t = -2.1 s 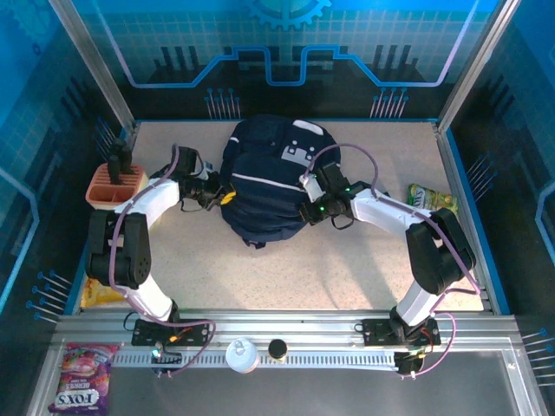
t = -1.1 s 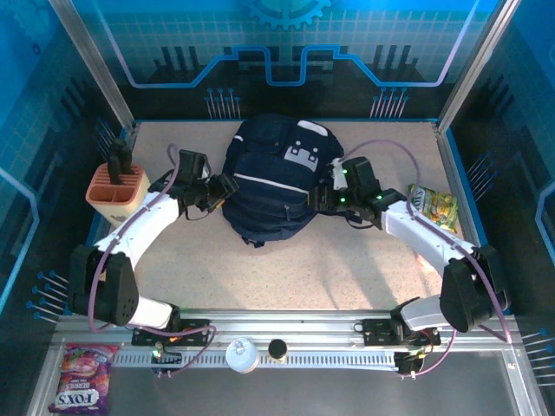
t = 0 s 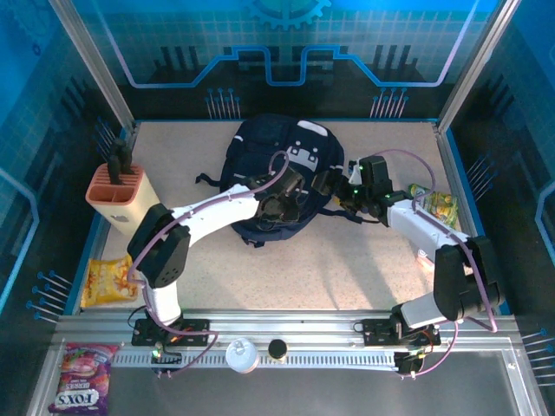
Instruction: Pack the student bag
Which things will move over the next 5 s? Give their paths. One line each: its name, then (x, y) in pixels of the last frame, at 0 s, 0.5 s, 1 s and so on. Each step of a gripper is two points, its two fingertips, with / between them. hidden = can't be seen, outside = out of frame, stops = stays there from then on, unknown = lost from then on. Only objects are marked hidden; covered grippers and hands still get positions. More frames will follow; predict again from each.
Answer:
navy blue backpack: (281, 177) (281, 177) (284, 179) (284, 179) (287, 180) (294, 181) (304, 184) stops
robot's left gripper: (284, 216)/(292, 216) (288, 216)/(288, 216) (301, 216)/(301, 216) (302, 216)/(302, 216) (292, 214)/(293, 214) (276, 207)/(277, 207) (307, 215)/(307, 215) (309, 216)/(309, 217) (297, 217)/(298, 217) (273, 207)/(273, 207) (271, 196)/(272, 196)
robot's right gripper: (315, 185)/(333, 199) (320, 191)/(333, 205) (318, 193)/(324, 204) (313, 192)/(317, 198) (316, 197)/(317, 198) (338, 184)/(344, 190) (338, 194)/(346, 209) (329, 194)/(335, 204) (330, 199)/(333, 202) (331, 200)/(333, 203) (329, 196)/(332, 200)

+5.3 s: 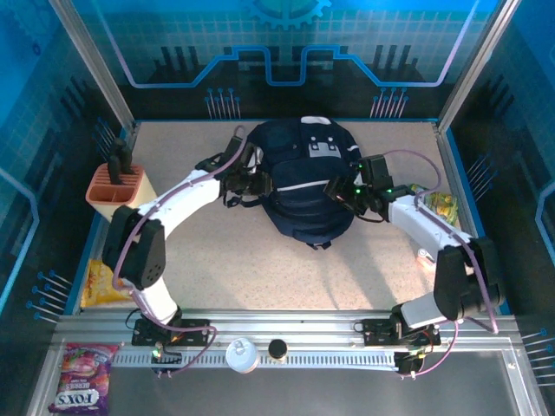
small pink stapler: (428, 259) (428, 259) (428, 259) (424, 261) (421, 263) (415, 262) (402, 251) (389, 240) (387, 237) (387, 236) (371, 224)
robot's left gripper: (257, 186)/(267, 186) (231, 173)/(259, 170) (231, 172)/(260, 170) (231, 172)/(260, 170) (231, 172)/(260, 171) (232, 174)/(261, 172) (232, 174)/(261, 172) (266, 173)/(293, 183) (315, 193)/(323, 208) (315, 191)/(319, 199) (316, 186)/(317, 187)
robot's right gripper: (328, 191)/(341, 200) (382, 205)/(408, 220) (412, 219)/(437, 239) (412, 226)/(435, 248) (409, 241)/(431, 263) (402, 247)/(423, 266) (401, 253)/(410, 261) (380, 235)/(389, 241) (377, 231)/(386, 238) (378, 230)/(387, 237) (372, 219)/(380, 226)

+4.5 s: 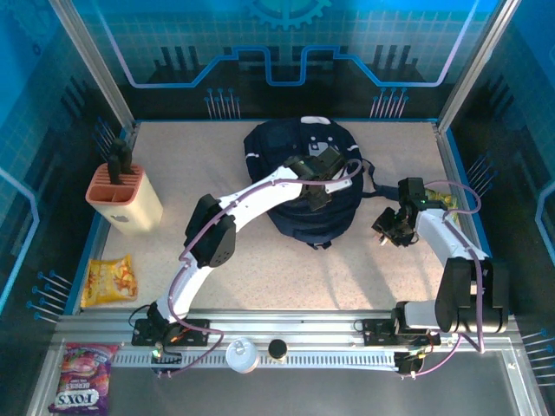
small pink stapler: (387, 236) (371, 224) (345, 198) (328, 179) (318, 177) (315, 176) (313, 174) hidden hidden hidden hidden
robot's left gripper: (315, 191)/(319, 199) (316, 186)/(317, 187) (320, 166)/(321, 167) (321, 159)/(321, 159) (320, 159)/(321, 159) (320, 160)/(321, 160) (316, 159)/(317, 159) (311, 166)/(324, 171) (260, 176)/(276, 173) (269, 176)/(279, 173) (269, 181)/(279, 177)
robot's right gripper: (378, 230)/(387, 237) (372, 218)/(380, 226) (338, 192)/(343, 200) (324, 166)/(331, 179) (329, 174)/(333, 180) (321, 188)/(322, 189) (316, 180)/(317, 181) (346, 191)/(359, 202) (347, 189)/(368, 203) (339, 191)/(358, 202) (335, 193)/(353, 204)

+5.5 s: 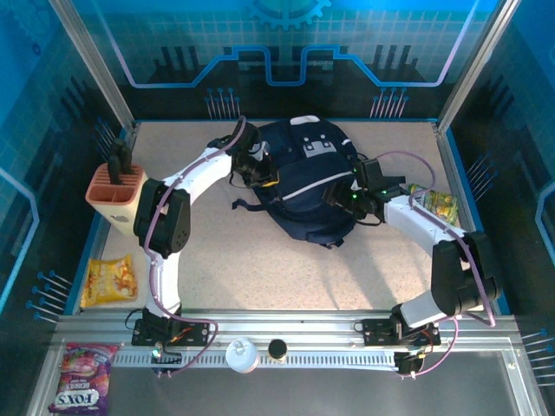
navy blue backpack: (305, 179) (296, 178) (291, 178) (292, 178) (293, 177) (293, 177) (293, 177) (292, 177) (288, 175) (265, 175) (259, 179)
robot's left gripper: (276, 182)/(277, 182) (268, 185)/(269, 185) (268, 184)/(269, 184) (272, 183)/(272, 183) (273, 182)/(273, 182) (273, 181)/(274, 180) (272, 180)/(272, 179) (271, 180)/(271, 180) (263, 179)/(264, 178) (230, 192)/(239, 182) (230, 204)/(235, 197)
robot's right gripper: (328, 197)/(344, 206) (318, 188)/(332, 193) (315, 183)/(335, 186) (283, 206)/(293, 208) (278, 202)/(286, 204) (278, 202)/(285, 204) (287, 205)/(289, 205) (301, 209)/(302, 209) (311, 198)/(311, 198) (270, 204)/(270, 204) (252, 208)/(252, 208)

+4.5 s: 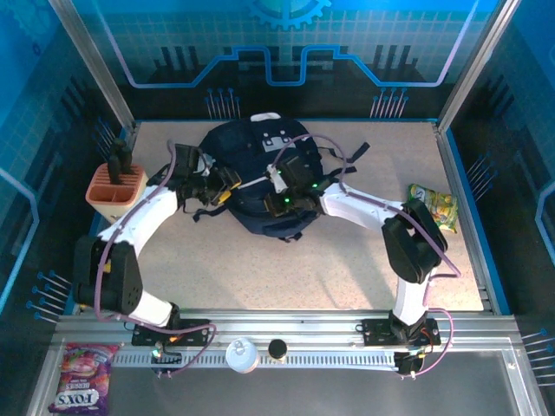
robot's left gripper: (230, 193)/(239, 183) (230, 204)/(235, 197) (234, 201)/(234, 200) (233, 199)/(234, 199) (236, 195)/(236, 194) (237, 194)/(237, 194) (238, 193)/(238, 192) (231, 190)/(240, 184) (198, 183)/(226, 177) (167, 201)/(198, 195) (170, 197)/(200, 193)
robot's right gripper: (270, 204)/(270, 204) (252, 208)/(252, 208) (257, 211)/(257, 211) (288, 207)/(288, 207) (304, 211)/(304, 211) (316, 202)/(316, 202) (319, 187)/(319, 187) (324, 173)/(341, 174) (372, 175)/(405, 183) (392, 201)/(425, 210) (374, 199)/(405, 200)

